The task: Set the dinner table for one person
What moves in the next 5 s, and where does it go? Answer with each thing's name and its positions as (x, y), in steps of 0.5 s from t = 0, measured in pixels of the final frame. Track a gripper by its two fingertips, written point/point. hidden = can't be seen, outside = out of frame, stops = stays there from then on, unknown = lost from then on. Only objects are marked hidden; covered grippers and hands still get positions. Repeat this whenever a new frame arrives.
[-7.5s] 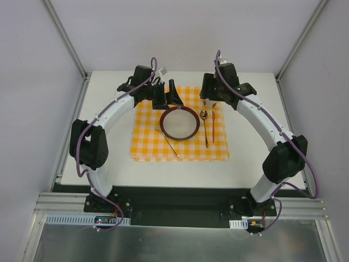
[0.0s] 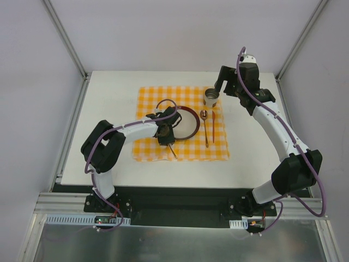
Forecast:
silver fork: (167, 142) (167, 143) (167, 143) (167, 143) (167, 143) (166, 143) (166, 144) (164, 142) (162, 140) (159, 138) (156, 136)
robot's left gripper: (168, 144)/(172, 144) (168, 145)/(170, 144) (168, 144)/(168, 144) (166, 143)/(167, 143) (166, 143)/(168, 142) (166, 144)/(168, 144) (167, 144)/(167, 144) (164, 139)/(165, 139) (148, 134)/(148, 134) (141, 136)/(141, 136) (142, 135)/(142, 135)

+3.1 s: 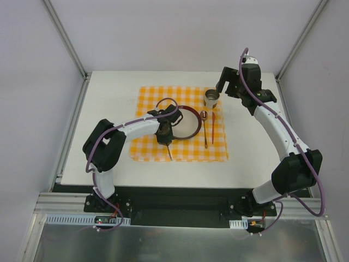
silver fork: (166, 144) (164, 142) (161, 140) (159, 138) (156, 136) (153, 134) (151, 132) (149, 131) stops
robot's left gripper: (167, 144)/(167, 144) (163, 137)/(163, 137) (144, 133)/(145, 133) (141, 136)/(141, 136) (143, 133)/(143, 133) (142, 133)/(144, 133) (145, 133)/(147, 133) (150, 131)/(151, 131) (148, 134)/(149, 135) (147, 135)/(148, 135) (145, 125)/(146, 125)

